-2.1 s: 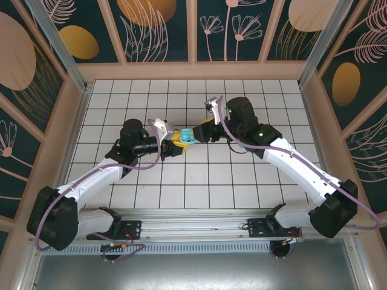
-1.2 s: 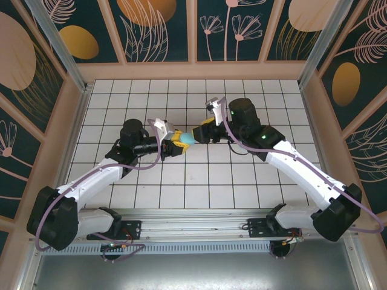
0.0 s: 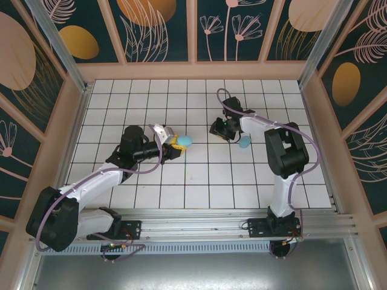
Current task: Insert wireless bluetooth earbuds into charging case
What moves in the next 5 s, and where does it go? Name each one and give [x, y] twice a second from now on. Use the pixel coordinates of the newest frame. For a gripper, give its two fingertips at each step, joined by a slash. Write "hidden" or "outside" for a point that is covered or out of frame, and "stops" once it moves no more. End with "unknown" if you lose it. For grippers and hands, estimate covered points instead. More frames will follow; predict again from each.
robot's right gripper: [211, 131]/[217, 133] [211, 122]/[214, 123] [210, 123]/[210, 123] [214, 131]/[214, 131] [217, 131]/[222, 132] [208, 128]/[213, 130] [206, 131]/[213, 134] [207, 130]/[213, 132] [205, 129]/[211, 131] [207, 129]/[214, 129] [208, 131]/[213, 132]

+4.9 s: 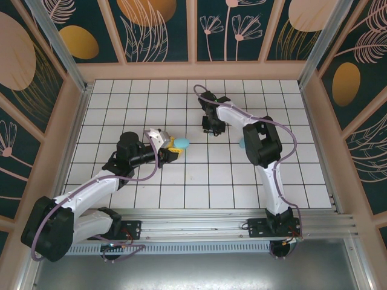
light blue charging case: [181, 143] [181, 143] [181, 143] [182, 138] [182, 136] [182, 134] [183, 135] [184, 138] stops
robot's left gripper: [179, 142]/[182, 148] [179, 142]/[182, 148] [179, 142]/[182, 148] [180, 137]/[183, 142] [181, 134]/[185, 140] [181, 133]/[184, 139] [181, 132]/[184, 138] [180, 133]/[183, 138] [183, 139]/[186, 144] stops
robot's right gripper: [208, 130]/[213, 131] [209, 131]/[212, 131] [207, 129]/[209, 129] [190, 136]/[191, 135] [185, 144]/[186, 144] [186, 138]/[187, 138] [186, 136]/[187, 136] [185, 128]/[186, 128] [185, 118]/[185, 118] [185, 144]/[186, 144] [183, 143]/[184, 143]

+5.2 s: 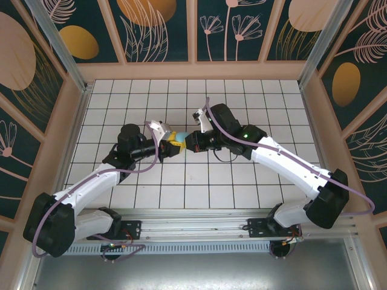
robot's right gripper: [184, 142]/[184, 142] [184, 129]/[185, 129] [184, 131]/[184, 131] [185, 135]/[186, 135] [185, 134]/[185, 134] [184, 134]/[187, 134] [184, 134]/[188, 133] [182, 134]/[188, 133] [180, 134]/[187, 131] stops

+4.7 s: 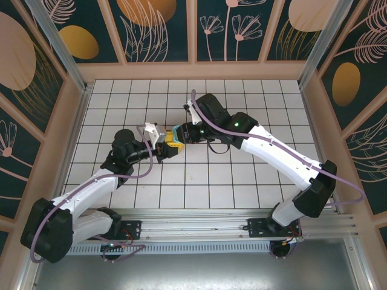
light blue charging case: [180, 134] [180, 134] [181, 135] [182, 136] [182, 137] [183, 138] [183, 139] [181, 140] stops
robot's right gripper: [178, 133]/[186, 130] [177, 133]/[186, 129] [178, 132]/[187, 129] [179, 129]/[189, 126] [182, 129]/[191, 126] [201, 112]/[210, 111] [198, 112]/[205, 114] [162, 110]/[167, 110] [155, 120]/[160, 121] [153, 124]/[158, 125] [156, 129]/[161, 130]

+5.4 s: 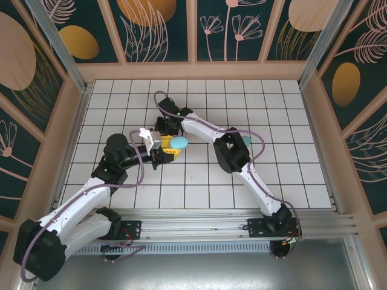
robot's right gripper: [156, 129]/[161, 130] [155, 127]/[158, 128] [167, 132]/[169, 132] [200, 139]/[202, 139] [196, 146]/[197, 146] [184, 146]/[185, 145] [185, 142]/[186, 142] [186, 140]/[187, 140] [184, 129]/[184, 129] [180, 133]/[181, 132] [181, 138]/[181, 138]

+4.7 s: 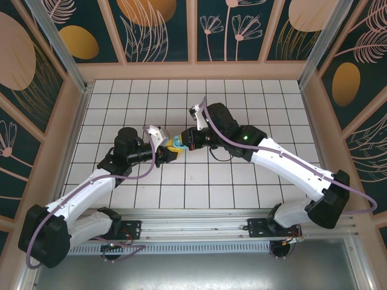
robot's right gripper: [180, 136]/[180, 136] [180, 139]/[181, 139] [180, 133]/[181, 133] [177, 134]/[178, 133] [178, 137]/[178, 137] [177, 141]/[178, 141] [174, 142]/[179, 140] [175, 139]/[181, 137] [186, 131]/[192, 129] [200, 125]/[208, 126] [192, 119]/[200, 121]

